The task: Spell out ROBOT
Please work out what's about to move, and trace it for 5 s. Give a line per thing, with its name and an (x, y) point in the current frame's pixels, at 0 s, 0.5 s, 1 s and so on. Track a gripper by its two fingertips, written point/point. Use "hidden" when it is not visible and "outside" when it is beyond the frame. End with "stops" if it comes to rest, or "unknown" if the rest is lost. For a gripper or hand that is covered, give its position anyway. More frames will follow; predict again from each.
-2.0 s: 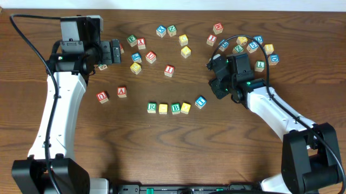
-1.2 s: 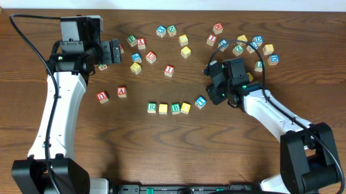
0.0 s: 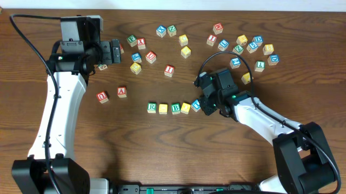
blue T block: (196, 106) (195, 107) (194, 109) (194, 109) (194, 109) (192, 109) (189, 110) stops
robot's right gripper: (200, 100)/(202, 99) (198, 102)/(204, 98) (200, 101)/(206, 97) (209, 97)/(211, 95) (212, 103)/(212, 103) (196, 111)/(196, 111) (197, 112)/(197, 112) (208, 103)/(208, 103) (200, 95)/(200, 95) (196, 94)/(196, 94) (193, 91)/(193, 91)

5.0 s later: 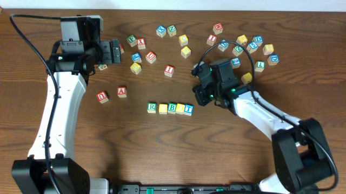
robot's right gripper: (193, 90)/(193, 90) (187, 93)/(187, 93) (183, 96)/(183, 96) (179, 101)/(179, 101) (180, 102)/(180, 102) (180, 103)/(180, 103) (181, 104)/(181, 104) (180, 105)/(180, 105) (181, 102)/(181, 102) (187, 98)/(187, 98) (202, 96)/(202, 96)

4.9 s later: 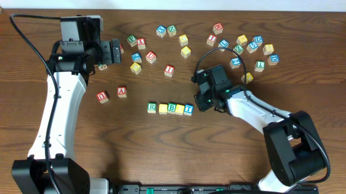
robot's right gripper: (198, 98)/(198, 98) (206, 103)/(206, 103) (199, 110)/(199, 110) (195, 110)/(195, 110) (195, 109)/(195, 109) (194, 110)/(194, 110) (194, 110)/(194, 110) (193, 110)/(193, 110) (192, 111)/(192, 111) (196, 109)/(196, 109) (213, 101)/(213, 101)

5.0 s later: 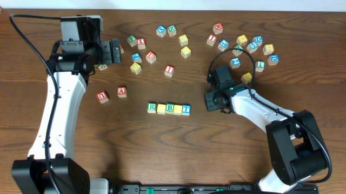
robot's left gripper: (90, 47)/(118, 47) (89, 44)/(118, 45) (94, 47)/(115, 47) (123, 83)/(141, 84) (136, 90)/(149, 91) (139, 101)/(143, 102) (140, 106)/(141, 107) (143, 106)/(144, 106) (145, 106)/(147, 107) stops

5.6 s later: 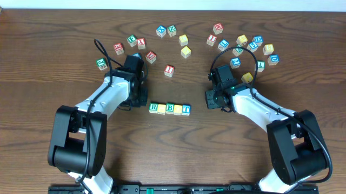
robot's left gripper: (136, 102)/(137, 102) (133, 121)/(134, 121) (158, 121)/(159, 121) (163, 111)/(164, 111) (160, 118)/(161, 118) stops

